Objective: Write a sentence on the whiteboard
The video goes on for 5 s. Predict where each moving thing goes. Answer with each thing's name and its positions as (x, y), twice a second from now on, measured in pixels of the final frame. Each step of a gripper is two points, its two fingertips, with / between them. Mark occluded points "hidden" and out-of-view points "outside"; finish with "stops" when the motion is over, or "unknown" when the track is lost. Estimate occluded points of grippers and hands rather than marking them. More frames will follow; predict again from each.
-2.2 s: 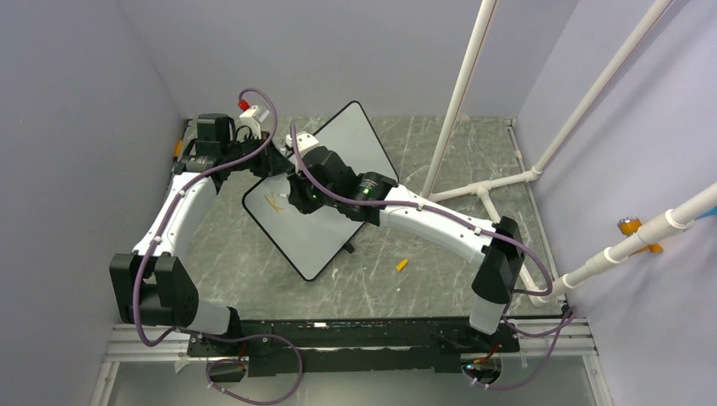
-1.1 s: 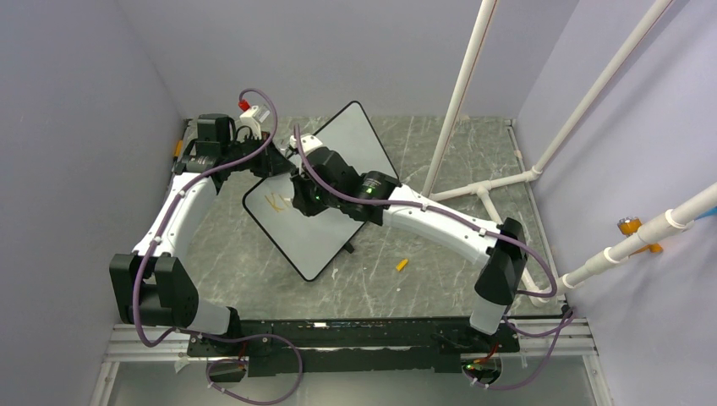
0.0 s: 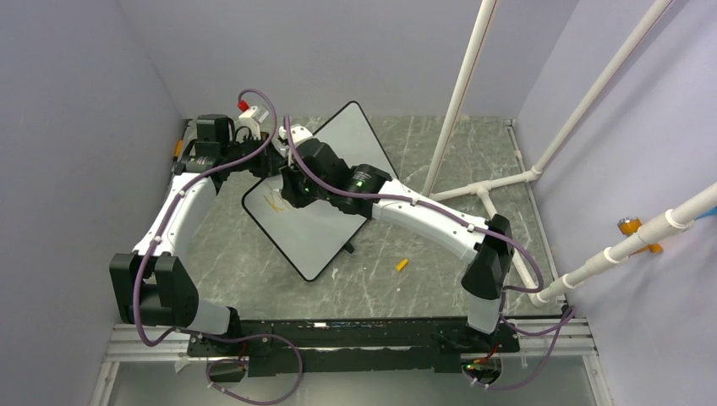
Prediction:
white marker: (283, 191) (290, 191) (293, 191) (295, 193) (297, 195) (300, 194) (303, 193) (307, 189) (311, 185) (314, 177) (309, 180)
robot's right gripper: (284, 194)/(287, 192) (291, 191)/(294, 190) (294, 192)/(297, 190) (303, 204)/(306, 202) (297, 195)/(300, 193) (295, 190)/(298, 188) (304, 194)/(307, 193) (310, 201)/(313, 200) (312, 190)/(315, 188) (314, 178)/(317, 177) (309, 181)/(312, 180)

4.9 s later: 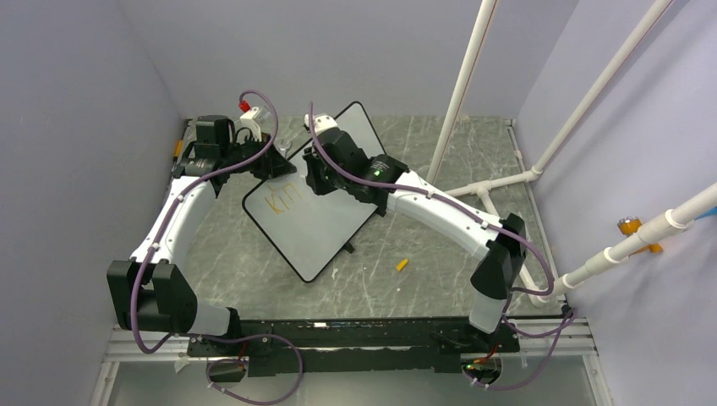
white marker: (309, 179) (309, 181) (308, 189) (308, 194) (307, 184) (304, 176) (305, 177) (310, 186) (313, 182) (314, 172) (315, 169)
robot's right gripper: (309, 180)/(312, 179) (307, 183)/(310, 182) (306, 192)/(309, 191) (309, 197)/(312, 196) (307, 186)/(310, 185) (305, 177)/(308, 176) (304, 177)/(308, 175) (313, 191)/(316, 190) (317, 187)/(320, 186) (315, 174)/(318, 173) (316, 170)/(319, 169)

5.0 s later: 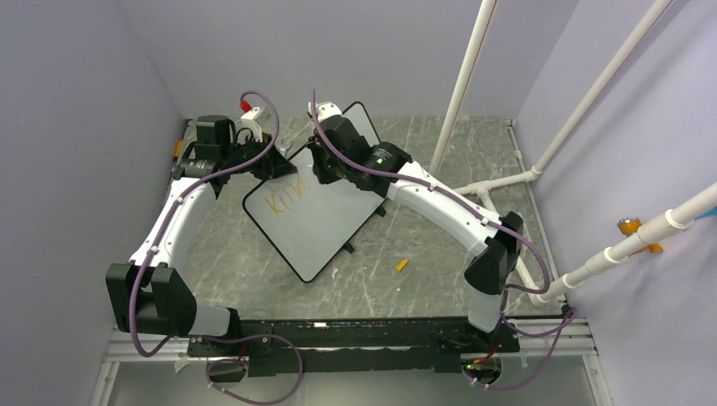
white marker: (315, 168) (320, 184) (320, 183) (317, 171) (322, 173) (326, 174) (329, 170) (327, 164) stops
robot's right gripper: (316, 170)/(319, 169) (321, 186)/(324, 185) (322, 187)/(325, 186) (317, 173)/(320, 172) (320, 173)/(324, 172) (326, 178)/(329, 177) (331, 170)/(334, 170) (329, 167)/(332, 166) (325, 169)/(328, 168) (328, 167)/(331, 166) (327, 163)/(331, 162)

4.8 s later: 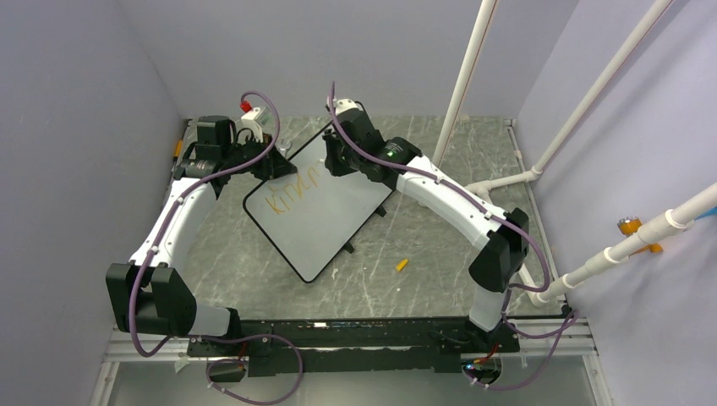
white marker: (327, 160) (325, 160) (326, 169) (333, 160) (336, 155) (338, 154) (337, 154) (337, 159) (338, 163) stops
robot's right gripper: (328, 164)/(331, 163) (326, 164)/(329, 163) (324, 173)/(327, 172) (333, 169)/(337, 168) (336, 157)/(339, 156) (338, 157)/(341, 156) (336, 158)/(339, 157) (334, 160)/(337, 159) (336, 168)/(339, 167) (342, 167)/(345, 167) (339, 174)/(342, 173)

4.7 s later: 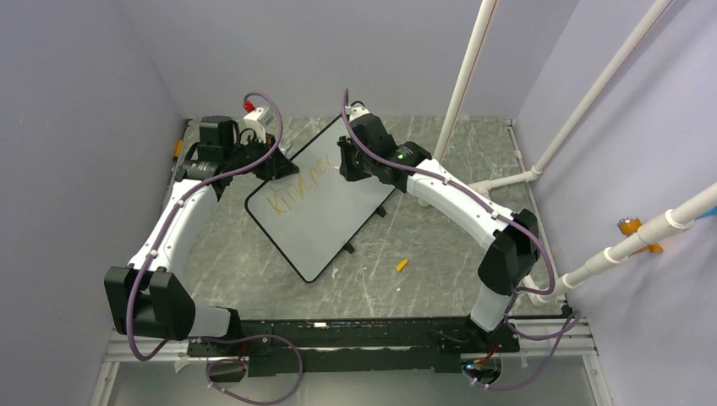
white marker: (343, 168) (341, 166) (356, 152) (352, 147) (347, 146) (344, 148) (343, 155) (346, 155) stops
robot's right gripper: (341, 172)/(344, 171) (339, 172)/(342, 171) (357, 153)/(360, 153) (351, 151)/(353, 151) (346, 148)/(349, 148) (342, 150)/(345, 150) (342, 158)/(344, 158) (347, 159)/(350, 158) stops

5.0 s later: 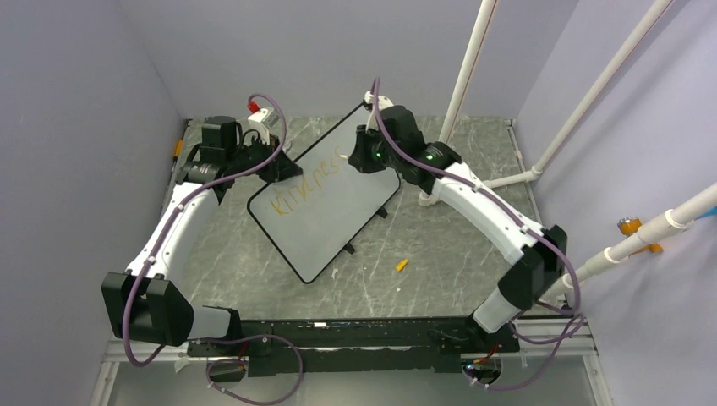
white marker: (351, 158) (366, 170) (353, 194) (345, 219) (336, 235) (310, 229) (304, 229) (300, 230) (298, 227) (301, 215) (307, 225)
robot's left gripper: (300, 169)/(301, 170) (299, 170)/(300, 170) (297, 170)/(298, 170) (295, 168)/(296, 169) (298, 163)/(299, 163) (299, 159)/(300, 159) (296, 159)/(297, 159) stops
robot's right gripper: (351, 160)/(354, 160) (367, 171)/(370, 171) (360, 189)/(363, 187) (348, 221)/(351, 219) (339, 237)/(341, 235) (312, 233)/(314, 230) (302, 232)/(304, 229) (305, 239)/(308, 236) (300, 232)/(302, 229) (302, 217)/(305, 215) (309, 229)/(312, 227)

